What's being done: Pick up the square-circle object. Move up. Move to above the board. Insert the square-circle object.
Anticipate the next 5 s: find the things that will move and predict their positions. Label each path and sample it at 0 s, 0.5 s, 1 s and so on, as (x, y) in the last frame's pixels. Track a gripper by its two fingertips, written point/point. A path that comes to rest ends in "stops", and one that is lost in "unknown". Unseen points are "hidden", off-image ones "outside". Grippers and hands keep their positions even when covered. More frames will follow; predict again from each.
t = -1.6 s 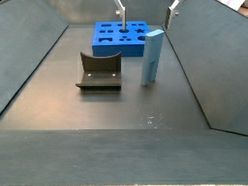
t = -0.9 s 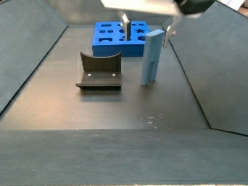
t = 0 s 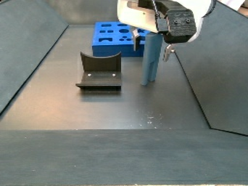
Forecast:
light blue square-circle peg: (152, 56) (153, 56) (154, 56) (154, 55) (154, 54) (152, 43) (149, 25) (145, 13) hidden hidden hidden
gripper: (138, 50)/(164, 59) (142, 49)/(169, 58) (150, 49)/(162, 54) (150, 49)/(162, 54) (150, 49)/(162, 54) (152, 34)/(165, 38) (146, 9)/(160, 13) outside outside outside outside

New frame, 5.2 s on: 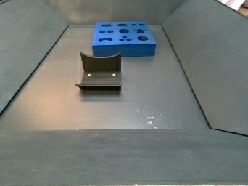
light blue square-circle peg: hidden hidden (138, 2) (139, 4) (139, 4) (138, 5) (138, 6) (138, 7) (137, 8) stops
gripper: outside outside outside outside outside outside outside outside outside outside outside/(142, 1)

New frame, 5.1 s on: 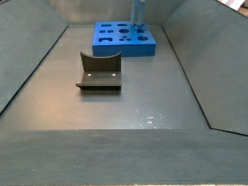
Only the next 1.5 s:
gripper: outside/(142, 1) outside/(144, 2) (143, 4)/(145, 7) (142, 9)/(144, 12)

